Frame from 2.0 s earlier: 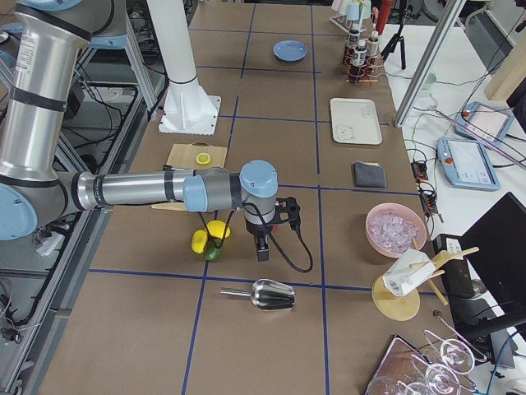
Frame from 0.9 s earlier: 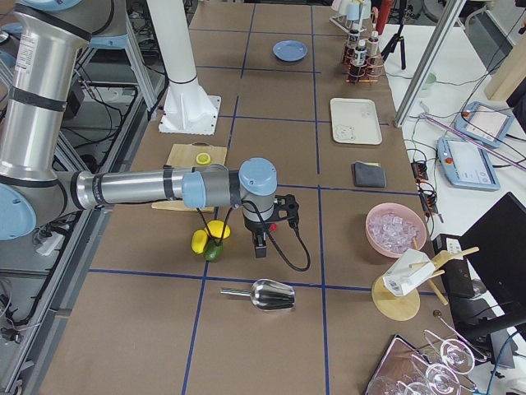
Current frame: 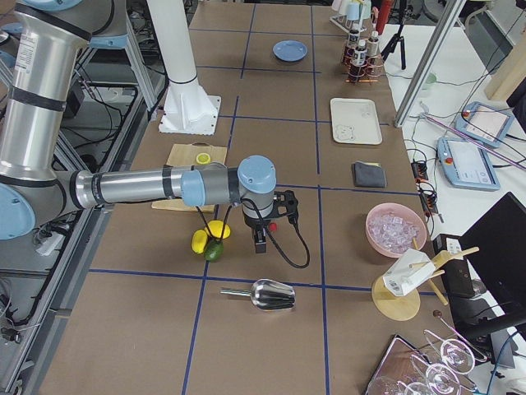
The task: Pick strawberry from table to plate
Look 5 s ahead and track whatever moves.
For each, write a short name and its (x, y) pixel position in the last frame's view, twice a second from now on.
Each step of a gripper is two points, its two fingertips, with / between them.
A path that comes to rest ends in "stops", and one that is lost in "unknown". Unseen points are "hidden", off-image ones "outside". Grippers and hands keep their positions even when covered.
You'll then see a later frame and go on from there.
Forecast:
blue plate: (289, 50) (289, 50) (289, 50) (289, 50) (288, 52) (286, 54) (281, 73) (276, 91) (272, 108) (273, 111) (274, 114)
robot's left gripper: (288, 5)/(284, 8) (290, 27)/(285, 31) (291, 37)/(288, 43) (291, 43)/(288, 48) (289, 47)/(287, 50) (287, 50)/(286, 50) (287, 50)/(287, 50) (277, 78)/(278, 79) (268, 102)/(268, 102) (270, 107)/(270, 107) (270, 108)/(270, 108)

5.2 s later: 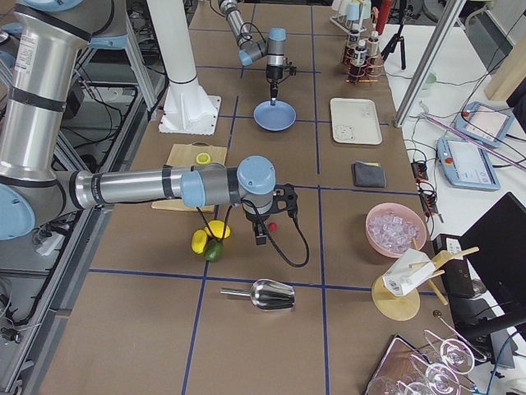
red strawberry: (273, 226) (273, 226) (273, 226) (273, 226) (273, 226) (273, 226) hidden hidden hidden hidden (267, 118)
robot's left gripper: (271, 108)/(271, 108) (274, 108)/(274, 108) (275, 108)/(275, 109) (276, 105)/(277, 106) (276, 92)/(277, 92) (274, 81)/(276, 81) (273, 79)/(276, 79) (273, 79)/(276, 79) (273, 79)/(276, 79) (273, 77)/(276, 77) (277, 73)/(279, 73)
robot's right gripper: (256, 211)/(260, 238) (256, 211)/(259, 238) (255, 211)/(259, 238) (257, 208)/(260, 234) (261, 206)/(261, 230) (268, 208)/(268, 230) (273, 210)/(273, 229) (274, 217)/(274, 236) (273, 223)/(273, 230) (275, 183)/(274, 191) (274, 131)/(272, 137)

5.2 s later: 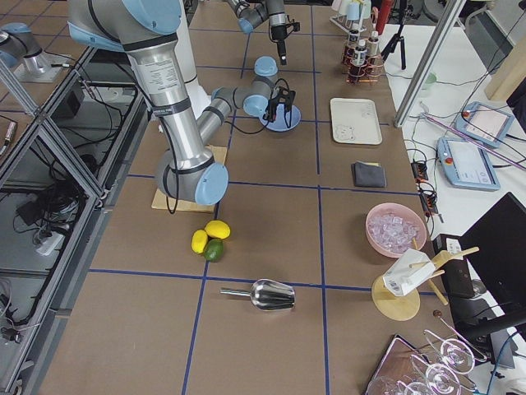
red strawberry: (267, 118) (273, 114) (277, 112) (278, 114) (279, 116) hidden hidden hidden hidden (279, 116) (279, 116)
robot's left gripper: (281, 67)/(282, 68) (282, 57)/(282, 58) (282, 57)/(282, 58) (282, 57)/(282, 58) (282, 57)/(282, 59) (282, 57)/(282, 59) (282, 57)/(282, 59) (286, 45)/(284, 49) (292, 15)/(286, 22) (288, 2)/(283, 9) outside/(279, 2)
robot's right gripper: (274, 117)/(272, 122) (282, 108)/(279, 113) (282, 112)/(280, 117) (281, 115)/(278, 119) (280, 116)/(278, 120) (280, 117)/(278, 121) (282, 110)/(275, 121) (278, 126)/(273, 142) (284, 168)/(283, 188) (283, 215)/(286, 240) (277, 238)/(281, 267)

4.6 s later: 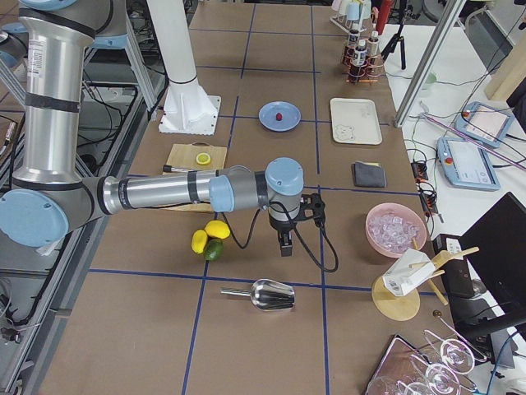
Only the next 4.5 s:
robot's left gripper: outside/(282, 6) outside/(278, 2) outside outside outside outside stops
robot's right gripper: (281, 225)/(285, 252) (276, 239)/(280, 267) (276, 237)/(279, 265) stops

